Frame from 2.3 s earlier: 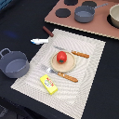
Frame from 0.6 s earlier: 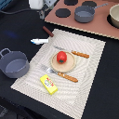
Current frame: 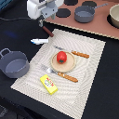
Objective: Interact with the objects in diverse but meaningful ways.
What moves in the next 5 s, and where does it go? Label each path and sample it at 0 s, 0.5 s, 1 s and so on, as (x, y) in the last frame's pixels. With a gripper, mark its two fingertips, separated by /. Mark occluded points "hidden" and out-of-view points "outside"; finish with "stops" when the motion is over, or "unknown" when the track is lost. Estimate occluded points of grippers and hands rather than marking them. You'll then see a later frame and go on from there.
brown toy sausage: (48, 31) (48, 31) (48, 31) (49, 32) (49, 30) (48, 27) (49, 22) (57, 14) (66, 5) (74, 1) (81, 2)
gripper: (46, 21)/(50, 18) (46, 27)/(50, 25) (47, 32)/(50, 30) (48, 34)/(51, 32) (50, 32)/(54, 30) (50, 32)/(54, 30) (48, 23)/(52, 21) (57, 14)/(61, 11) (67, 4)/(71, 1) (75, 1)/outside (83, 2)/outside

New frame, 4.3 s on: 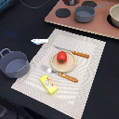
brown toy sausage: (71, 1) (78, 1) (86, 2) (85, 8) (81, 15) stops
gripper: (72, 0)/outside (80, 1)/outside (86, 4)/(89, 1) (87, 9)/(90, 6) (86, 9)/(89, 6) outside outside (82, 8)/(86, 5) (74, 19)/(78, 16) (67, 25)/(69, 22) (59, 31)/(60, 26)

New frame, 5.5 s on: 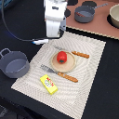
white and blue toy fish: (40, 41) (40, 41) (40, 41) (40, 41) (40, 40) (41, 37) (46, 27) (53, 25) (60, 27) (66, 27) (71, 35)
gripper: (52, 32)/(52, 28) (46, 35)/(46, 31) (39, 39)/(39, 35) (38, 39)/(38, 35) (40, 40)/(40, 37) (41, 39)/(41, 35) (44, 26)/(44, 23) (54, 23)/(53, 20) (58, 26)/(58, 23) (65, 27)/(65, 23) (71, 33)/(70, 29)

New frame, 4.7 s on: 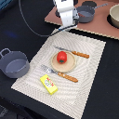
white and blue toy fish: (68, 28) (73, 39) (73, 40) (73, 41) stops
gripper: (68, 27)/(67, 24) (72, 38)/(72, 34) (72, 40)/(73, 37) (72, 31)/(73, 27) (66, 27)/(68, 23) (55, 28)/(58, 24) (40, 36)/(45, 33) (28, 45)/(33, 41) (29, 49)/(34, 46) (29, 53)/(34, 49) (26, 57)/(31, 54)

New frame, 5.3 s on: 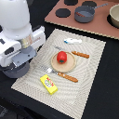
gray two-handled pot: (14, 64) (14, 64) (14, 65) (15, 67) (15, 69) (22, 63) (31, 45) (40, 28) (48, 12) (55, 3) (61, 0)
gripper: (24, 60)/(29, 56) (22, 61)/(27, 58) (21, 62)/(26, 59) (22, 64)/(27, 61) (25, 63)/(30, 60) (32, 57)/(38, 53) (42, 38)/(47, 34) (47, 22)/(51, 18) (53, 6)/(55, 3) outside outside

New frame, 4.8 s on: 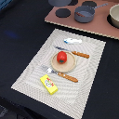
gray two-handled pot: (60, 1) (64, 0) (65, 1) (65, 3) (65, 5) (65, 8) stops
gripper: outside outside outside outside outside (65, 0)/outside outside outside outside outside outside

